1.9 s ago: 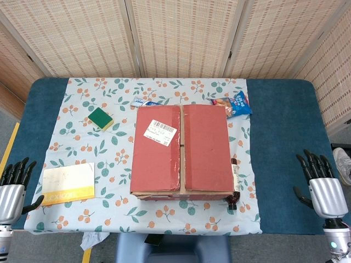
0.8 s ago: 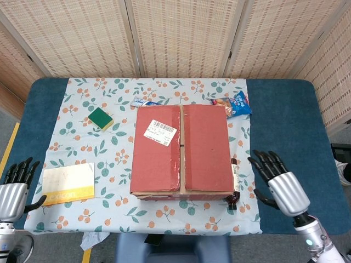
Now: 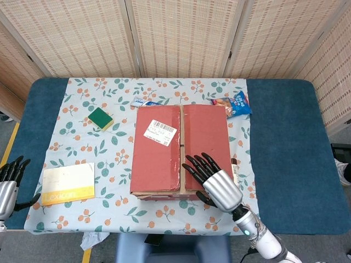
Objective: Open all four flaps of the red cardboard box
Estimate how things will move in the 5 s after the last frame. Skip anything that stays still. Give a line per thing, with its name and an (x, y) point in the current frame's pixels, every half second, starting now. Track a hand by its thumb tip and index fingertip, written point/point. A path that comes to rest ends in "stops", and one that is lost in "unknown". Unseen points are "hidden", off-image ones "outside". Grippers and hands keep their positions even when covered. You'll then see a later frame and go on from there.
left robot hand: (39, 193)/(30, 159) (39, 194)/(30, 160) (42, 195)/(34, 161) (51, 197)/(46, 163) (74, 193)/(74, 161) (104, 185)/(106, 157) (130, 190)/(130, 158) (149, 194)/(151, 161) (159, 193)/(162, 162) (165, 190)/(171, 162) (167, 188)/(177, 161)
right robot hand: (197, 192)/(183, 164) (198, 186)/(187, 154) (231, 183)/(231, 152) (269, 184)/(281, 155) (294, 185)/(312, 155) (307, 179)/(327, 147) (310, 179)/(330, 147) (312, 183)/(332, 150) (316, 184)/(339, 151) (321, 184)/(347, 151) (322, 186)/(350, 153)

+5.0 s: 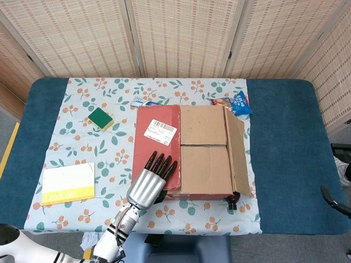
left robot hand: (167, 188)/(177, 161) (168, 189)/(174, 156) (166, 186)/(174, 152) (163, 181)/(173, 147) (154, 174)/(163, 145) (130, 168)/(139, 140) (94, 165)/(91, 134) (70, 174)/(61, 142) (46, 188)/(36, 157) (41, 191)/(29, 161) (38, 191)/(24, 160)
right robot hand: (322, 186)/(350, 153) (321, 186)/(348, 152) (321, 186)/(349, 152) (320, 186)/(348, 152) (321, 186)/(349, 153) (322, 186)/(349, 153) (314, 184)/(338, 151) (279, 172)/(286, 136) (231, 151)/(225, 117) (211, 146)/(202, 116) (201, 141)/(196, 106)

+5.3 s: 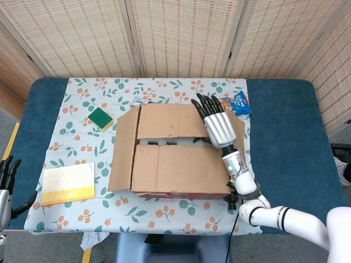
left robot hand: (36, 191)/(20, 159) (27, 188)/(8, 157) (21, 185)/(0, 155) (22, 185)/(2, 153) (24, 185)/(4, 153) (26, 183)/(9, 152) (28, 182)/(12, 151) (28, 182)/(11, 151) (28, 181)/(11, 151) (29, 181)/(13, 151) (31, 182)/(15, 151)
right robot hand: (195, 139)/(192, 100) (197, 110)/(195, 74) (203, 84)/(206, 49) (222, 76)/(227, 42) (215, 88)/(219, 54) (214, 119)/(216, 85) (216, 144)/(216, 112) (209, 148)/(207, 119) (207, 156)/(201, 126) (210, 158)/(202, 126) (212, 162)/(202, 126)

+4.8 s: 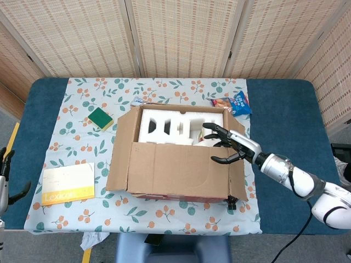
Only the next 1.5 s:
left robot hand: (30, 181)/(14, 151) (33, 182)/(18, 151) (36, 184)/(21, 153) (38, 186)/(24, 155)
right robot hand: (211, 158)/(203, 125) (213, 169)/(202, 127) (211, 211)/(195, 159) (219, 233)/(200, 181)

